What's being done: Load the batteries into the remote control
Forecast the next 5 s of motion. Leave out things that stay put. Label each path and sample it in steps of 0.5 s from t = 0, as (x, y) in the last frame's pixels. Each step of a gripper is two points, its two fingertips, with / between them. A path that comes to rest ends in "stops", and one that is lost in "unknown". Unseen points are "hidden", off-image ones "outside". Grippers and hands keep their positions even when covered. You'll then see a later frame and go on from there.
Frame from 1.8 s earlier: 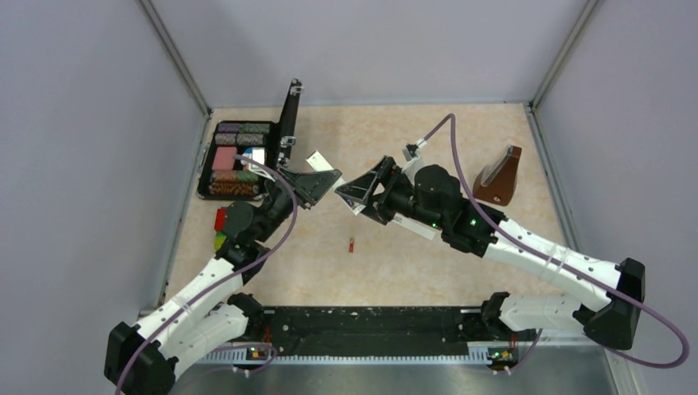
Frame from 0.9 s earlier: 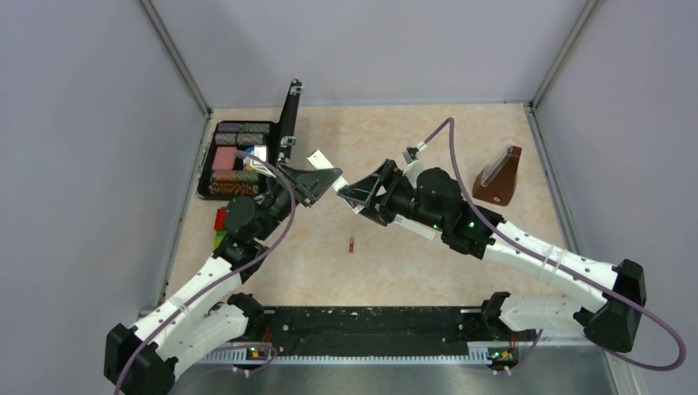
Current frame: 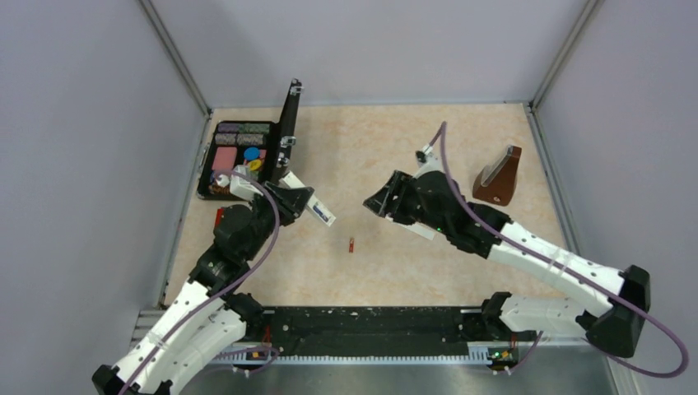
white remote control: (308, 199) (276, 209) (274, 210) (266, 207) (288, 213) (334, 218) (352, 220) (356, 219) stops
red-orange battery: (351, 244) (351, 244) hidden hidden (358, 216) (364, 229) (369, 238) stops
dark blue battery: (321, 214) (290, 223) (289, 223) (282, 220) (302, 227) (340, 233) (355, 235) stops
robot's left gripper: (306, 191)/(310, 188) (271, 203)/(277, 199) (270, 203)/(275, 199) (261, 202)/(266, 197) (284, 206)/(289, 203) (335, 209)/(339, 207) (358, 214)/(360, 211) stops
robot's right gripper: (365, 202)/(380, 207) (353, 251)/(366, 250) (343, 248)/(356, 246) (353, 245)/(354, 245) (360, 221)/(360, 221) (366, 231)/(366, 231) (371, 239)/(372, 238) (372, 243)/(373, 243) (369, 242)/(370, 242) stops

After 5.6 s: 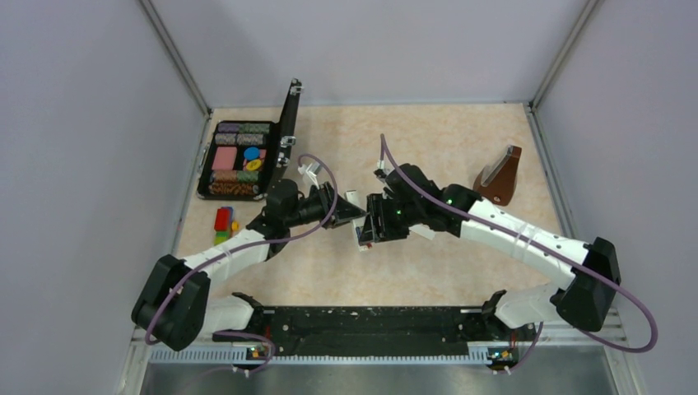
white remote control: (358, 220) (361, 216) (360, 209) (360, 208) (360, 208) (360, 208) (360, 206) (360, 208) (358, 208) (356, 208) (340, 216)
red-orange battery: (368, 240) (368, 231) (366, 228) (366, 228) (366, 227) (366, 226) (366, 223) (365, 227) (364, 226) (363, 227) (349, 231)
dark blue battery: (360, 236) (362, 231) (361, 227) (361, 227) (360, 226) (360, 225) (360, 223) (360, 227) (358, 226) (357, 227) (344, 232)
robot's left gripper: (362, 215)/(365, 212) (367, 211)/(368, 207) (367, 202)/(367, 198) (367, 202)/(367, 198) (367, 201)/(367, 198) (368, 202)/(368, 198) (368, 199)/(368, 196) (368, 202)/(369, 199) (367, 199)/(368, 197) (363, 200)/(365, 197) (341, 207)/(345, 204)
robot's right gripper: (360, 240)/(373, 239) (366, 235)/(385, 227) (364, 243)/(377, 230) (364, 239)/(374, 228) (368, 234)/(376, 226) (367, 230)/(375, 223) (365, 226)/(373, 221) (361, 227)/(367, 226) (362, 225)/(364, 224) (361, 221)/(373, 217) (398, 210)/(422, 204)

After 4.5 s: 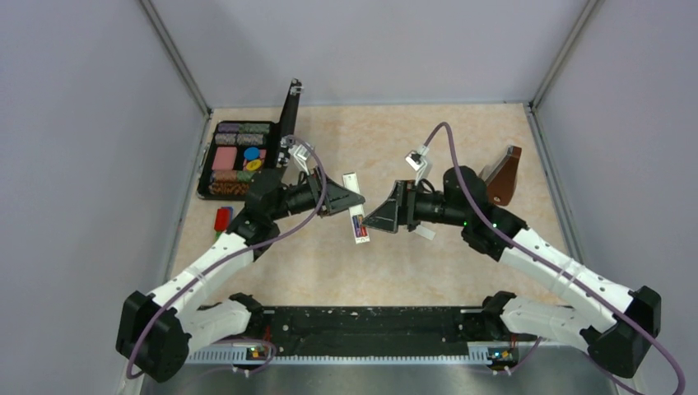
white remote control: (356, 208) (339, 216) (338, 226) (346, 234) (360, 240) (361, 238) (363, 237) (362, 237) (362, 236) hidden hidden
red-orange battery: (363, 227) (348, 231) (347, 241) (356, 247) (372, 250) hidden hidden hidden hidden hidden hidden
dark blue battery: (357, 227) (344, 232) (342, 241) (351, 248) (367, 251) hidden hidden hidden hidden hidden hidden
robot's left gripper: (362, 200)/(364, 197) (340, 209)/(344, 206) (337, 218)/(341, 215) (345, 224)/(349, 220) (356, 233)/(361, 230) (352, 241)/(364, 229) (336, 250)/(348, 234) (305, 245)/(315, 229) (280, 233)/(293, 218) (271, 231)/(284, 216) (247, 222)/(260, 205)
robot's right gripper: (362, 220)/(375, 217) (400, 212)/(424, 205) (399, 221)/(421, 212) (392, 229)/(411, 217) (385, 221)/(405, 212) (374, 248)/(391, 238) (371, 234)/(387, 227) (361, 241)/(370, 234) (361, 237)/(365, 233) (360, 239)/(364, 234) (361, 247)/(368, 237)

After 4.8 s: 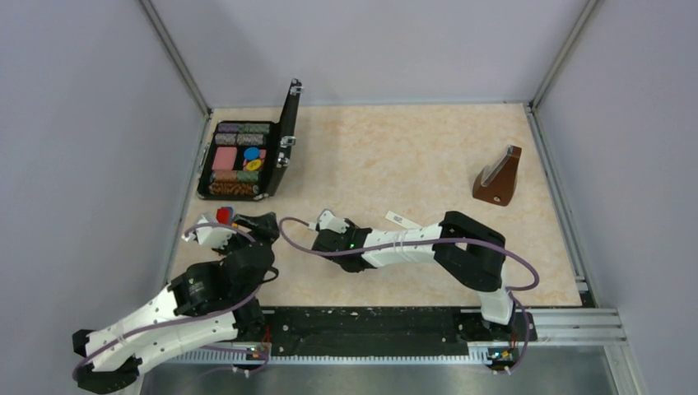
white battery cover: (410, 226) (410, 226) (410, 226) hidden (410, 226) (408, 228) (403, 232) (400, 235) stops
robot's left gripper: (258, 228)/(271, 213) (232, 222)/(244, 206) (226, 222)/(238, 206) (222, 221)/(235, 205) (281, 229)/(300, 218) (311, 237)/(330, 228) (335, 232)/(353, 223) (350, 216)/(366, 208) (343, 211)/(358, 200) (344, 211)/(358, 200) (360, 218)/(373, 209)
robot's right gripper: (361, 245)/(368, 237) (360, 248)/(368, 239) (353, 254)/(362, 243) (363, 226)/(380, 216) (399, 228)/(415, 218) (399, 226)/(407, 220) (395, 227)/(400, 225) (402, 233)/(417, 226) (406, 254)/(421, 245) (409, 252)/(421, 247) (411, 250)/(418, 247)

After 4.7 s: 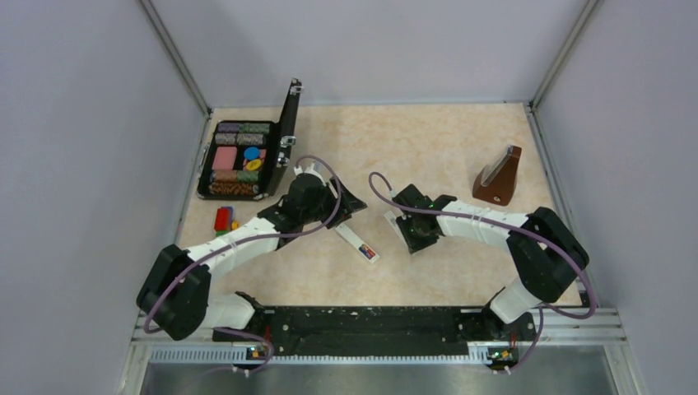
white battery cover: (398, 232) (395, 233) (393, 234) (393, 232) (391, 234) (387, 238) stops
robot's left gripper: (351, 215)/(365, 205) (367, 218)/(380, 210) (366, 218)/(380, 210) (359, 219)/(373, 210) (363, 218)/(377, 209) (366, 223)/(381, 214) (361, 224)/(376, 215) (357, 225)/(372, 216) (354, 220)/(367, 212) (337, 220)/(346, 214) (315, 228)/(323, 222)
robot's right gripper: (412, 251)/(419, 247) (409, 246)/(414, 244) (404, 248)/(417, 243) (408, 252)/(415, 248) (408, 251)/(414, 247) (403, 243)/(409, 241) (395, 249)/(411, 240) (400, 248)/(406, 245) (396, 241)/(404, 236) (372, 234)/(383, 225) (365, 233)/(371, 227)

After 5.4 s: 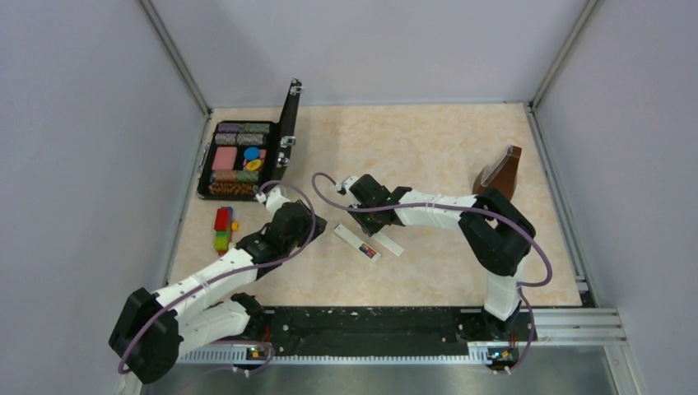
robot's left gripper: (315, 228)/(324, 221) (322, 227)/(334, 219) (320, 224)/(332, 216) (319, 225)/(331, 216) (320, 226)/(332, 218) (320, 226)/(332, 218) (319, 226)/(332, 218) (319, 226)/(331, 217) (326, 222)/(339, 215) (337, 215)/(349, 208) (346, 216)/(358, 211)
robot's right gripper: (365, 230)/(371, 225) (364, 222)/(372, 214) (362, 230)/(373, 219) (363, 226)/(368, 220) (361, 222)/(370, 214) (362, 228)/(371, 219) (363, 224)/(366, 220) (363, 227)/(372, 219) (366, 224)/(370, 221) (372, 221)/(373, 220) (382, 219)/(388, 216)

